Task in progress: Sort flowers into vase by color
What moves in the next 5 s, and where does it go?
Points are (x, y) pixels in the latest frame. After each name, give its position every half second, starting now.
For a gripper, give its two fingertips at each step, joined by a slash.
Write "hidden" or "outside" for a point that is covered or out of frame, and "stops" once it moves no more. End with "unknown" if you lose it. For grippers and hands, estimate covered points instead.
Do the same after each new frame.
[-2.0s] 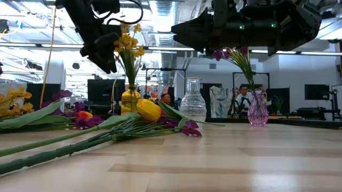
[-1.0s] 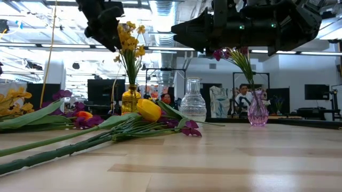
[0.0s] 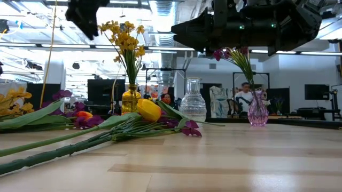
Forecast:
yellow flower bunch with wrapped stem: (3, 107) (3, 107) (3, 107) (3, 107) (3, 107) (3, 107) (3, 107) (4, 106) (9, 102) (20, 84) (39, 47)
purple flower bunch: (45, 114) (45, 114) (45, 114) (45, 114) (45, 114) (45, 114) (45, 114) (46, 114) (49, 113) (57, 109) (61, 113)
orange tulip with green leaves: (37, 119) (37, 119) (37, 119) (37, 119) (37, 119) (37, 119) (37, 119) (38, 119) (39, 119) (45, 119) (48, 120)
robot's left gripper: (92, 40)/(96, 37) (65, 36)/(72, 32) (26, 42)/(36, 38) outside outside outside outside outside outside outside (27, 58)/(27, 58)

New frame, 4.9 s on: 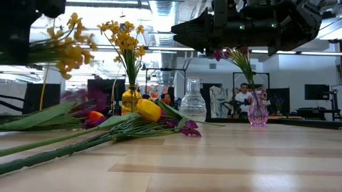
yellow flower bunch with wrapped stem: (35, 51) (63, 34) (104, 17) (112, 8) (113, 10) (111, 8) (123, 15) (146, 18) (160, 19) (158, 24) (157, 30)
robot's left gripper: (22, 63)/(22, 63) (70, 46)/(70, 46) (114, 7)/(114, 7) (118, 4)/(118, 4) (120, 10)/(120, 10) (115, 7)/(115, 7) (125, 13)/(125, 13) (152, 23)/(152, 23) (168, 21)/(168, 21) (160, 30)/(160, 30) (157, 34)/(157, 34)
robot's right gripper: (172, 30)/(174, 39) (172, 30)/(174, 39) (172, 30)/(174, 39) (172, 30)/(174, 39) (172, 30)/(174, 39) (172, 30)/(174, 39) (172, 33)/(175, 41) (172, 37)/(175, 45) stops

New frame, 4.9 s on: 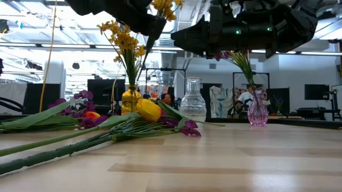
yellow flower bunch with wrapped stem: (157, 29) (155, 36) (155, 34) (153, 38) (153, 35) (152, 26) (135, 3) (108, 2) (100, 2) stops
yellow daffodil bunch: (128, 61) (126, 61) (126, 61) (124, 61) (121, 61) stops
yellow glass vase: (131, 104) (130, 104) (130, 104) (128, 104) (124, 104) (121, 105) stops
robot's left gripper: (158, 33)/(158, 33) (156, 39)/(156, 39) (156, 36)/(156, 36) (154, 42)/(154, 42) (151, 47)/(151, 47) (155, 33)/(155, 33) outside outside outside stops
robot's right gripper: (172, 37)/(175, 44) (172, 37)/(175, 44) (172, 37)/(175, 44) (172, 37)/(175, 44) (172, 37)/(175, 44) (172, 36)/(175, 44) (156, 25)/(160, 33) (148, 11)/(155, 19) (123, 36)/(135, 40) (114, 61)/(127, 63) (117, 69)/(129, 73)

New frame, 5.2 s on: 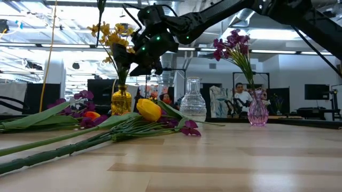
robot's right gripper: (119, 72)/(131, 75) (120, 75)/(131, 78) (120, 77)/(131, 80) (119, 77)/(131, 80) (114, 85)/(126, 88) (113, 80)/(125, 83) (115, 84)/(127, 87) (114, 85)/(126, 88) stops

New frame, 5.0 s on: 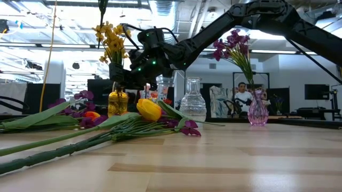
yellow flower bunch with wrapped stem: (103, 2) (96, 1) (89, 1) (84, 3) (83, 13) (82, 24) (82, 32) (89, 31) (93, 34) (96, 40) (102, 42)
robot's left gripper: outside outside outside outside outside (75, 23)/(75, 23) (89, 30)/(89, 30) (92, 28)/(93, 28) (94, 24)/(94, 24) (100, 32)/(100, 32) (106, 34)/(106, 34)

